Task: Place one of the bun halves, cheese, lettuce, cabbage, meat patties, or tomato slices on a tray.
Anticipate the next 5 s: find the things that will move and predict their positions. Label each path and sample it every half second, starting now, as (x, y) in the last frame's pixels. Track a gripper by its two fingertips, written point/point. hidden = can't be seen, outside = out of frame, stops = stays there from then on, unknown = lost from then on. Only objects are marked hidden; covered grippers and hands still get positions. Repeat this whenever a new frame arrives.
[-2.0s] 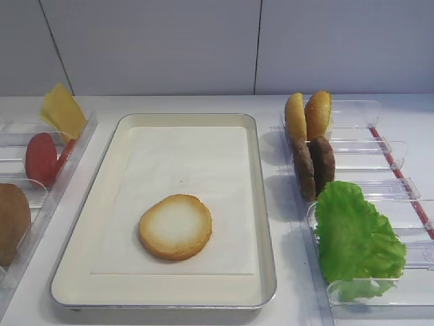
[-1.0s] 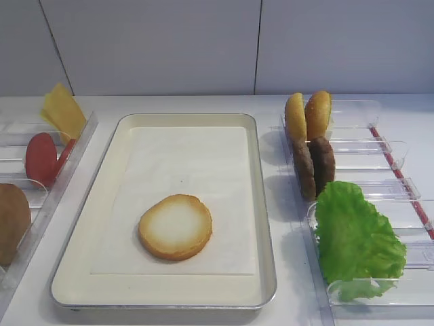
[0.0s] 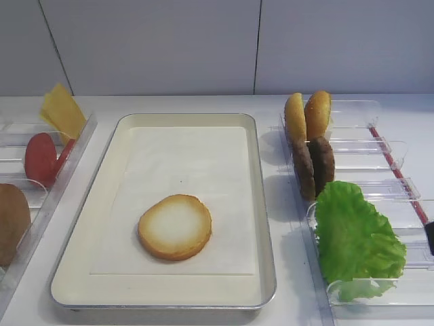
green lettuce leaf: (353, 235) (353, 235) (353, 235) (353, 235) (353, 235) (352, 233) (348, 191) (329, 163) (252, 167) (160, 184) (133, 211)
robot's right gripper: outside (389, 202)/(415, 200) (353, 213)/(378, 211) (354, 207)/(379, 206) (345, 216)/(365, 215) (349, 215)/(355, 215) (354, 184)/(358, 184) (354, 134)/(357, 134) (256, 141)/(259, 141) (145, 167)/(149, 166) (120, 194)/(125, 193)

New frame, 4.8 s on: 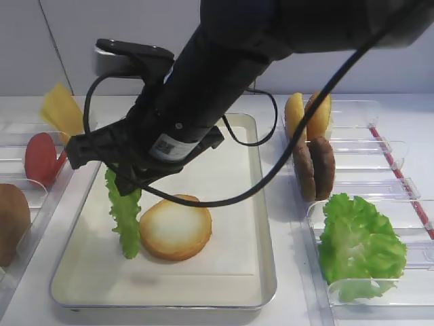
green lettuce leaf: (125, 207) (151, 219) (157, 226) (164, 225) (168, 224) stops
robot's right gripper: (119, 187)/(123, 186) (149, 194)/(152, 193) (168, 206)/(172, 205) (167, 217)/(190, 205) (169, 219)/(202, 202) (184, 194)/(216, 174) (243, 123)/(276, 109) (358, 57)/(396, 51) outside outside outside

